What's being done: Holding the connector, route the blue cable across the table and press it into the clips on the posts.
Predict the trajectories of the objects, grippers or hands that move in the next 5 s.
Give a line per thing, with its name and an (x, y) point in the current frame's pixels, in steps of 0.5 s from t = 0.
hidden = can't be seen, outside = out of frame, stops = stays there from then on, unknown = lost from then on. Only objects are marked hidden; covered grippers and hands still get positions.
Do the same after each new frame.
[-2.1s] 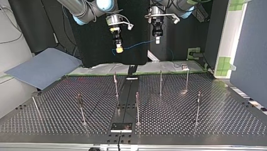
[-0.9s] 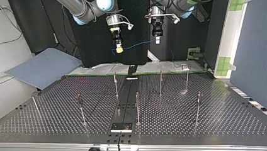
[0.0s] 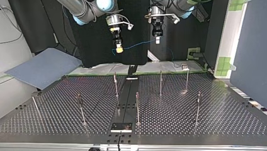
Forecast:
blue cable: (149, 41) (149, 41) (149, 41) (149, 41) (149, 41) (149, 41) (149, 41) (150, 41) (151, 41) (154, 42) (156, 43)
robot's left gripper: (157, 43) (157, 43) (157, 43) (157, 43) (157, 43) (157, 43) (157, 43) (157, 43) (162, 38) (166, 35) (164, 42)
robot's right gripper: (120, 50) (120, 50) (120, 50) (120, 50) (120, 50) (120, 50) (120, 50) (120, 50) (123, 47) (123, 43) (128, 48)

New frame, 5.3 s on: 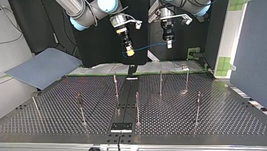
blue cable: (158, 44) (164, 49) (170, 53) (174, 62) (179, 71) (183, 78) (186, 84) (187, 89) (187, 94) stops
robot's left gripper: (170, 48) (182, 52) (188, 58) (194, 67) (205, 78) (206, 88) (212, 92) (215, 98) (217, 105) (214, 107) (214, 104)
robot's right gripper: (131, 52) (137, 57) (140, 61) (142, 69) (148, 77) (153, 82) (156, 86) (157, 93) (153, 96) (151, 98) (151, 97)

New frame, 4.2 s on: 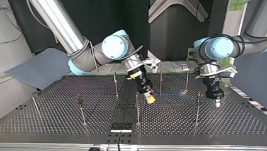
robot's left gripper: (218, 106) (213, 106) (212, 103) (208, 90) (202, 80) (191, 77) (188, 87) (183, 97) (184, 106) (185, 106) (184, 99)

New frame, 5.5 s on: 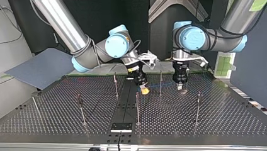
blue cable: (187, 84) (189, 86) (189, 87) (189, 89) (189, 89) (188, 89) (188, 89) (187, 89) (186, 90) (185, 91) (185, 92)
robot's left gripper: (180, 89) (173, 73) (171, 71) (170, 71) (170, 75) (171, 79) (174, 88) (174, 88) (172, 83) (170, 71) (159, 66)
robot's right gripper: (146, 88) (143, 81) (141, 74) (141, 72) (140, 73) (137, 76) (133, 79) stops

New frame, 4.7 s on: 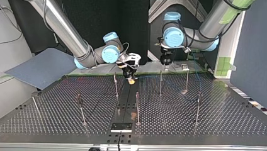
blue cable: (185, 92) (185, 92) (185, 92) (184, 92) (184, 92) (184, 91) (184, 90) (184, 89) stops
robot's left gripper: (165, 68) (156, 67) (151, 74) (149, 76) (148, 82) (148, 81) (150, 81) (150, 81) (151, 83) (151, 84) (149, 84)
robot's right gripper: (132, 79) (130, 80) (129, 80) (129, 80) (129, 80) (129, 80) (129, 80) (129, 80) (126, 84) (123, 88) (123, 87)

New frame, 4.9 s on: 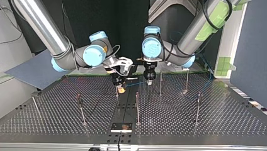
blue cable: (183, 88) (181, 87) (179, 86) (176, 87) (176, 89) (175, 91) (174, 94) (172, 96) (171, 94) (171, 92) (170, 91)
robot's left gripper: (149, 84) (149, 84) (150, 87) (150, 90) (150, 98) (153, 103) (156, 113) (155, 111) (155, 106) (149, 93) (141, 87)
robot's right gripper: (123, 87) (123, 88) (119, 92) (108, 97) (112, 95) (109, 97) (104, 102) (98, 104) stops

